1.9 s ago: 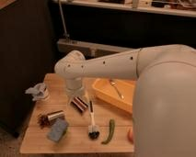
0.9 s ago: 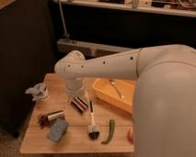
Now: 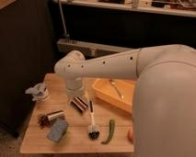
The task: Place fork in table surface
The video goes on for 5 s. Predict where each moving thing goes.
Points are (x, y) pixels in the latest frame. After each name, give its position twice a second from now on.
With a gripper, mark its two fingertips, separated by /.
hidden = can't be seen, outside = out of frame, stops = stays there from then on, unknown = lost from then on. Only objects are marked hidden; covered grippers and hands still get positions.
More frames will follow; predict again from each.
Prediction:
robot's right gripper: (69, 103)/(88, 101) (78, 99)/(96, 97) (93, 85)/(109, 84) (106, 75)/(120, 75) (108, 74)/(123, 74) (110, 82)/(124, 82) (109, 89)/(123, 87) (112, 89)/(125, 85) (115, 86)/(127, 84) (112, 86)/(125, 83) (110, 87)/(122, 84)

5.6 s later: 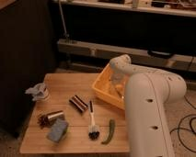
metal fork: (116, 89) (116, 89) (116, 89) (116, 88) (117, 81) (117, 73) (104, 71) (89, 72) (81, 77) (81, 82) (81, 84)
robot's right gripper: (109, 90)/(121, 86) (111, 90)/(119, 87) (115, 89)/(116, 88) (114, 87)/(115, 87) (116, 80)/(117, 79) (115, 73)/(117, 73) (103, 70)/(104, 69) (86, 71)/(87, 70) (80, 77)/(81, 77) (80, 82)/(81, 82) (79, 84)/(80, 84)

